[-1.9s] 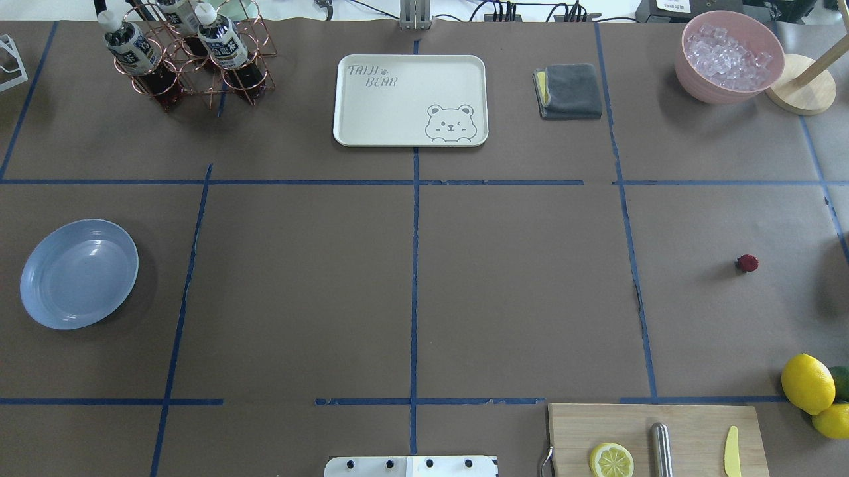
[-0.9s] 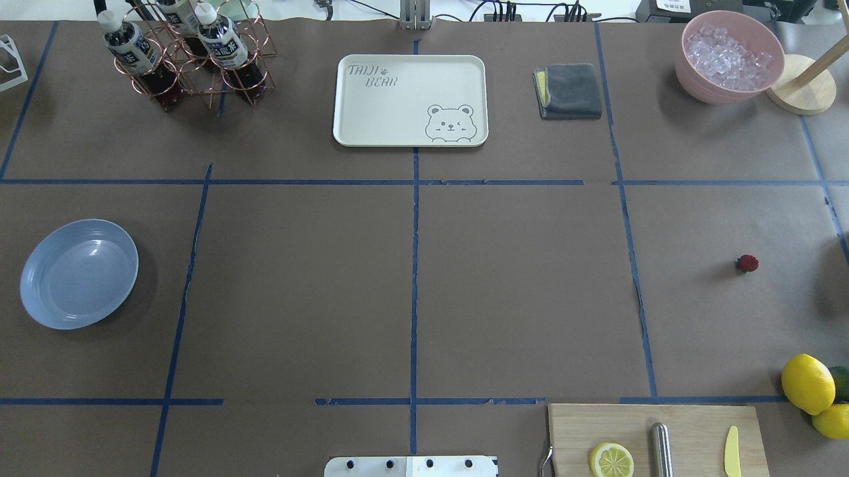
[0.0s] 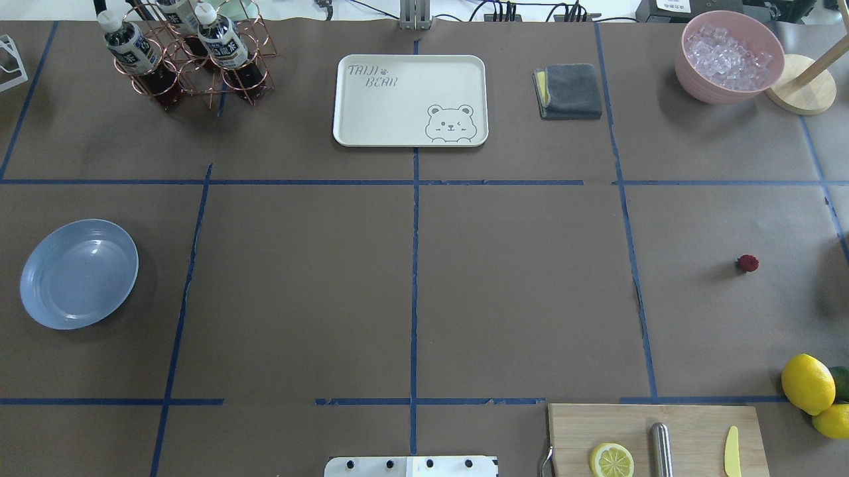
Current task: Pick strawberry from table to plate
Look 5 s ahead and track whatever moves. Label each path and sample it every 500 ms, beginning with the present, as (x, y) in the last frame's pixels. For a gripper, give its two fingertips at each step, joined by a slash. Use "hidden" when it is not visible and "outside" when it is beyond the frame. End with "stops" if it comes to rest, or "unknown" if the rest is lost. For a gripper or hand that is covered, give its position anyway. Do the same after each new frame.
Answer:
blue plate: (80, 274) (80, 274) (80, 274) (80, 274) (89, 270) (142, 243) (195, 216) (286, 211) (371, 230) (409, 249) (413, 260)
robot's left gripper: outside (13, 208)/(46, 222) (28, 226)/(61, 240) (36, 239)/(66, 253) (45, 249)/(57, 255) (62, 244)/(65, 245) (113, 219)/(115, 219) (232, 210)/(234, 210) (330, 239)/(333, 238) (357, 256)/(359, 255) (359, 268)/(367, 267)
robot's right gripper: outside outside outside outside outside outside (848, 173)/outside (843, 177)/outside stops

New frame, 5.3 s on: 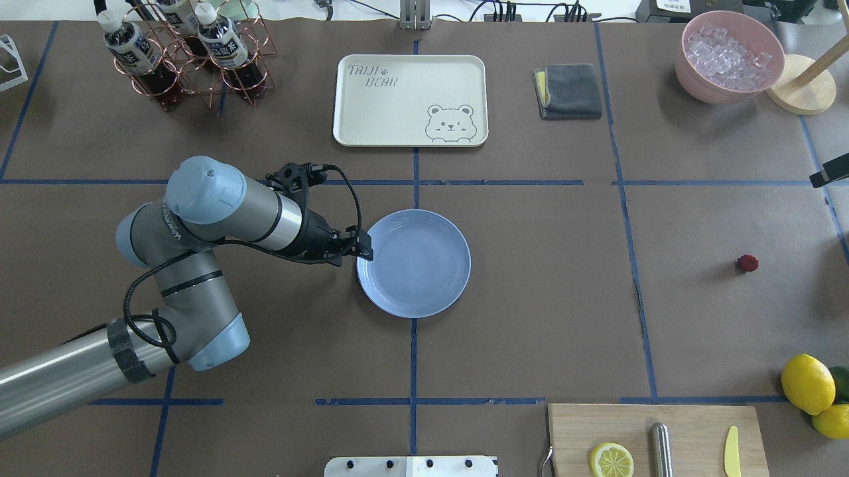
red strawberry: (747, 264) (747, 264) (747, 264) (747, 264) (747, 264) (747, 264) (739, 258) (668, 238) (542, 219) (450, 230) (419, 249)
robot's left gripper: (346, 261)/(368, 257) (299, 211)/(334, 202) (294, 202)/(329, 192) (295, 200)/(330, 190) (294, 199)/(330, 189) (294, 199)/(330, 188) (294, 198)/(330, 187) (285, 192)/(320, 181) (229, 179)/(263, 178) (133, 167)/(167, 177) (96, 164)/(130, 177)
robot's right gripper: (814, 183)/outside (745, 192)/(789, 196) (732, 228)/(777, 234) (722, 254)/(767, 258) (723, 258)/(763, 261) (728, 263)/(764, 266) (732, 264)/(750, 265) (660, 230)/(676, 235) (525, 217)/(540, 226) (438, 229)/(454, 238) (404, 246)/(419, 254)

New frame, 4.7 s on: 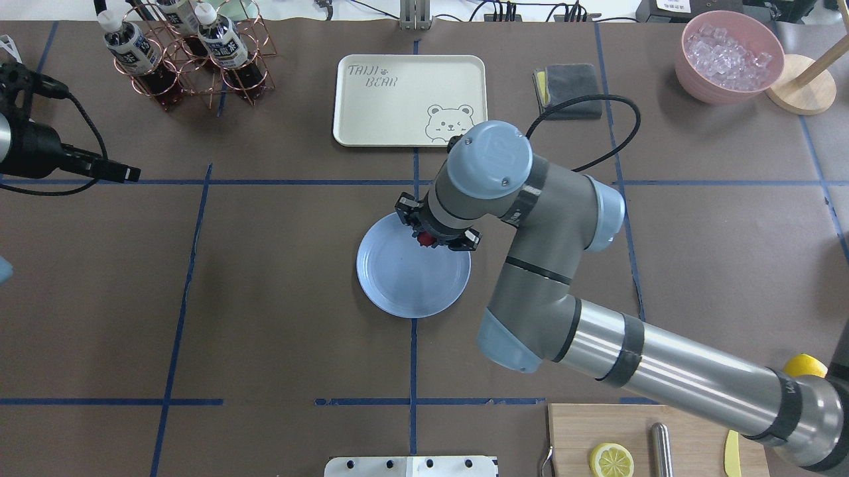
red strawberry: (426, 237) (413, 257) stops
robot's left gripper: (106, 164)/(140, 176) (95, 164)/(129, 177) (95, 164)/(130, 177) (96, 163)/(130, 176) (91, 164)/(125, 177) (27, 155)/(62, 173) outside outside outside outside outside
robot's right gripper: (418, 235)/(434, 243) (402, 256)/(417, 263) (403, 261)/(419, 269) (400, 253)/(426, 265) (410, 225)/(457, 248) (588, 166)/(641, 191) (788, 164)/(846, 173) outside outside outside outside

